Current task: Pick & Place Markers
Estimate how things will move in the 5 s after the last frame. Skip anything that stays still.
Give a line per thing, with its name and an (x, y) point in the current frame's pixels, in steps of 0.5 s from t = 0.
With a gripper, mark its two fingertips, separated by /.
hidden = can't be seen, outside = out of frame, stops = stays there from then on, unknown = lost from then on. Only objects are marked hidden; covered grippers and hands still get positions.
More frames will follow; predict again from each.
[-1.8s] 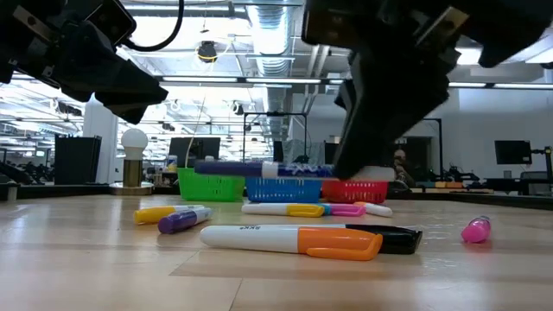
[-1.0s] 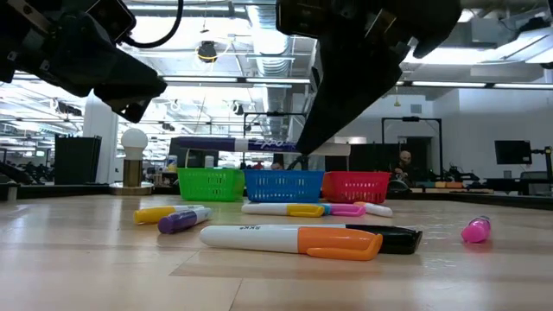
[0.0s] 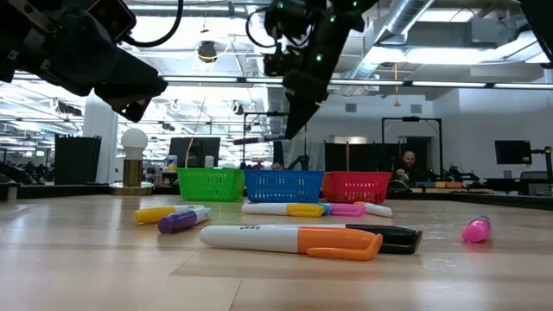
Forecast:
robot's left gripper: (167, 88)/(157, 78) (167, 90)/(156, 80) (167, 90)/(156, 80) (147, 103)/(134, 92) (112, 136)/(100, 125) (98, 103)/(86, 89) (118, 70)/(109, 54) (99, 70)/(84, 51) (187, 105)/(184, 94) (168, 97)/(152, 83) (188, 103)/(176, 92)
robot's right gripper: (288, 137)/(288, 137) (295, 143)/(296, 143) (296, 144)/(298, 144) (284, 136)/(285, 137) (295, 95)/(295, 96) (311, 56)/(311, 59) outside (300, 49)/(297, 55) (322, 104)/(323, 107) (335, 52)/(337, 56) (365, 143)/(365, 144)

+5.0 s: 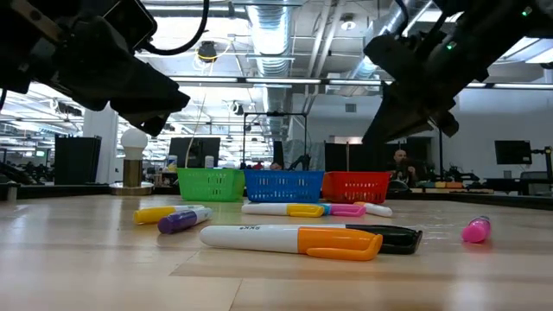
pink-capped marker: (478, 229) (478, 229) (478, 229) (478, 229) (478, 229) (478, 229) (478, 229) (470, 229) (458, 228) (446, 227) hidden
robot's right gripper: (365, 143)/(365, 144) (434, 112)/(419, 119) (487, 102)/(468, 106) (457, 88)/(442, 93) (439, 122)/(429, 125) (478, 140)/(464, 141) (464, 120)/(449, 122) (482, 143)/(446, 142) (471, 219)/(438, 207) (457, 247)/(433, 236) (415, 189)/(405, 187)

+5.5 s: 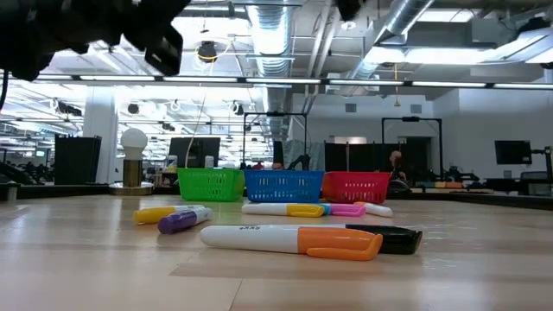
robot's left gripper: outside outside outside outside outside outside outside outside (246, 52)/(247, 50) (228, 137)/(231, 137) (227, 145)/(235, 143)
robot's right gripper: outside outside outside outside outside outside outside outside (317, 98)/(322, 95) (326, 135)/(332, 133) (321, 132)/(329, 133)

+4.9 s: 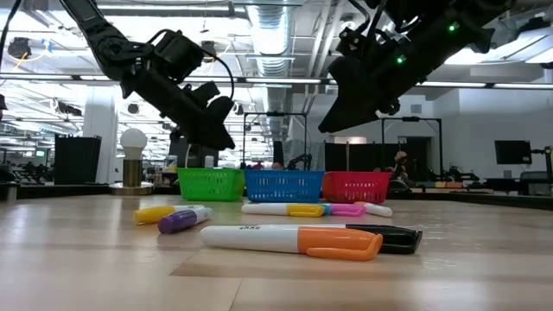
orange-capped marker: (372, 208) (372, 208) (372, 208) (372, 208) (376, 209) (381, 209) (387, 208) (352, 170) (283, 115) (233, 118) (216, 148)
robot's left gripper: (226, 149)/(233, 148) (217, 100)/(217, 89) (159, 35)/(143, 10) (173, 50)/(161, 28) (171, 48)/(159, 24) (171, 48)/(158, 25) (171, 48)/(158, 25) (170, 50)/(158, 27) (175, 57)/(164, 35) stops
robot's right gripper: (321, 130)/(327, 130) (349, 155)/(357, 157) (350, 182)/(359, 184) (344, 188)/(353, 187) (352, 203)/(369, 202) (353, 220)/(368, 217) (362, 218)/(364, 217) (347, 181)/(349, 180) (251, 101)/(253, 102) (218, 104)/(221, 106) (208, 140)/(213, 142)

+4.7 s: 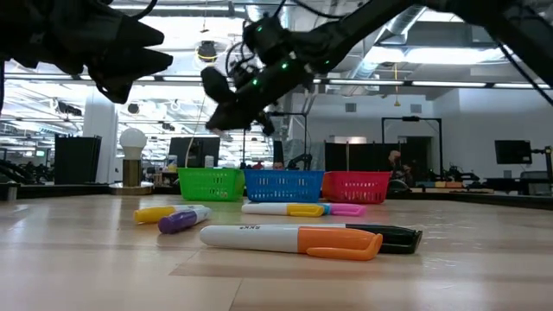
orange-capped marker: (219, 132) (214, 154) hidden hidden hidden hidden hidden hidden hidden hidden hidden
yellow-capped marker: (170, 213) (170, 213) (170, 213) (170, 213) (171, 213) (171, 213) (170, 213) (169, 213) (166, 212) (162, 210) (160, 209)
robot's left gripper: (174, 61)/(164, 41) (175, 59)/(164, 39) (171, 66)/(159, 46) (161, 69)/(143, 45) (183, 132)/(181, 120) (192, 197)/(196, 194) (183, 204)/(188, 202) (183, 205)/(187, 203) (185, 204)/(192, 201) (177, 213)/(184, 212) (178, 229)/(183, 231)
robot's right gripper: (206, 122)/(209, 124) (208, 135)/(217, 138) (264, 100)/(271, 103) (357, 59)/(354, 64) (384, 125)/(388, 125) (378, 110)/(382, 113) (386, 103)/(389, 107) (386, 103)/(389, 107) (386, 103)/(389, 107) (386, 103)/(389, 108) (391, 115)/(394, 119)

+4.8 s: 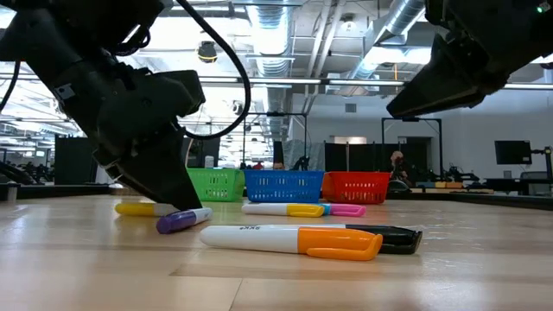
yellow-capped marker: (159, 209) (161, 209) (163, 210) (176, 189) (196, 153) (215, 117) (213, 134) hidden hidden hidden hidden
robot's left gripper: (179, 228)/(186, 230) (181, 228)/(183, 230) (184, 225)/(186, 226) (185, 224)/(187, 225) (205, 167)/(207, 167) (229, 116)/(232, 117) (227, 136)/(230, 136) (233, 135)/(237, 134) (187, 119)/(188, 112) (197, 136)/(202, 129) (221, 152)/(226, 145)
robot's right gripper: (389, 110)/(392, 114) (391, 115)/(394, 119) (387, 112)/(391, 117) (384, 113)/(388, 117) (384, 113)/(388, 117) (382, 114)/(386, 118) (379, 116)/(384, 120) (381, 120)/(386, 123) (372, 93)/(373, 99) (342, 109)/(342, 112) (328, 100)/(330, 101)

